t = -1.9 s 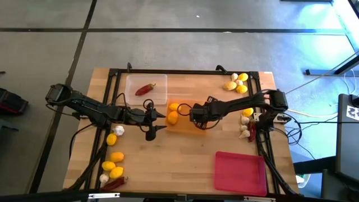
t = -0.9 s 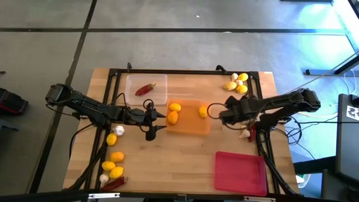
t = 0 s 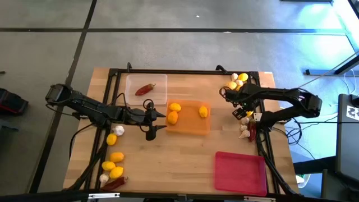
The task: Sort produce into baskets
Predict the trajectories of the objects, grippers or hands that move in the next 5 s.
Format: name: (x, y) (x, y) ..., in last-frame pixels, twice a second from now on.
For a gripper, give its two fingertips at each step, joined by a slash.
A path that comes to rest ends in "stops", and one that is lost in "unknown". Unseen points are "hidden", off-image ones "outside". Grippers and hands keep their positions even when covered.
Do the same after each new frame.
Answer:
yellow lemon: (247, 112) (247, 112) (246, 111) (243, 109) (240, 108) hidden (201, 111) (197, 120) (197, 124) (196, 127) (196, 127)
robot's right gripper: (245, 114)/(252, 108) (245, 114)/(252, 109) (241, 112)/(247, 106) (238, 111)/(245, 105) (236, 107)/(238, 104) (212, 101)/(215, 97) (199, 116)/(200, 112) (199, 126)/(200, 122) (198, 128)/(200, 122) (202, 127)/(204, 118) (213, 116)/(216, 107)

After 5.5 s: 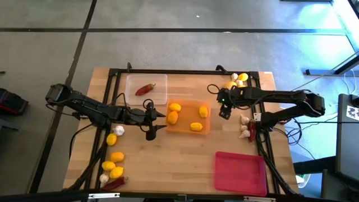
pale yellow potato: (230, 86) (230, 86) hidden hidden hidden hidden hidden hidden hidden hidden (199, 117)
robot's right gripper: (222, 107)/(226, 99) (225, 100)/(229, 91) (230, 94)/(234, 86) (230, 90)/(233, 81) (229, 89)/(232, 81) (229, 88)/(231, 83) (228, 88)/(230, 84) (216, 94)/(218, 89) (204, 105)/(205, 99) (199, 117)/(201, 112) (202, 120)/(203, 115)

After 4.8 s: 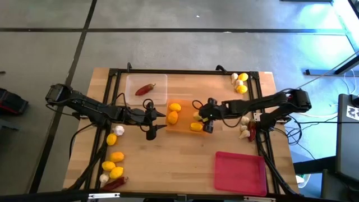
robot's right gripper: (200, 119)/(201, 114) (202, 121)/(204, 115) (202, 123)/(204, 114) (215, 112)/(219, 102) (228, 100)/(233, 92) (234, 92)/(240, 84) (238, 91)/(243, 84) (238, 93)/(243, 86) (240, 92)/(243, 87) (238, 92)/(241, 88) (222, 91)/(225, 86)

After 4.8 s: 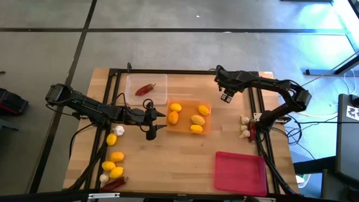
yellow lemon: hidden hidden (196, 104) (194, 111) (194, 112) (192, 113) stops
robot's right gripper: (229, 91)/(232, 86) (206, 96)/(208, 91) (194, 105)/(195, 100) (193, 113)/(194, 108) (193, 115)/(194, 109) (194, 116)/(196, 108) (206, 109)/(209, 101) (223, 102)/(227, 94) (233, 114)/(237, 107) (238, 120)/(244, 115) (240, 120)/(246, 115)

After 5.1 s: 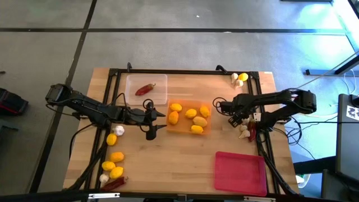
white garlic bulb: (245, 120) hidden hidden hidden hidden hidden (223, 160) (222, 162) stops
robot's right gripper: (241, 120)/(247, 115) (242, 121)/(247, 117) (242, 118)/(246, 115) (230, 114)/(234, 110) (222, 129)/(225, 125) (223, 153)/(224, 148) (224, 164)/(226, 159) (226, 167)/(229, 158) (224, 160)/(228, 151) (227, 128)/(234, 120) (231, 107)/(240, 101)

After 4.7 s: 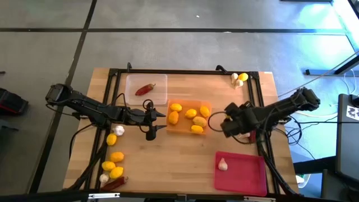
robot's right gripper: (228, 117)/(236, 110) (231, 103)/(240, 98) (232, 96)/(241, 93) (231, 93)/(240, 92) (233, 92)/(242, 92) (232, 88)/(241, 90) (233, 90)/(238, 91) (236, 91)/(236, 91) (234, 98)/(234, 98) (233, 109)/(233, 109) (235, 96)/(237, 96)

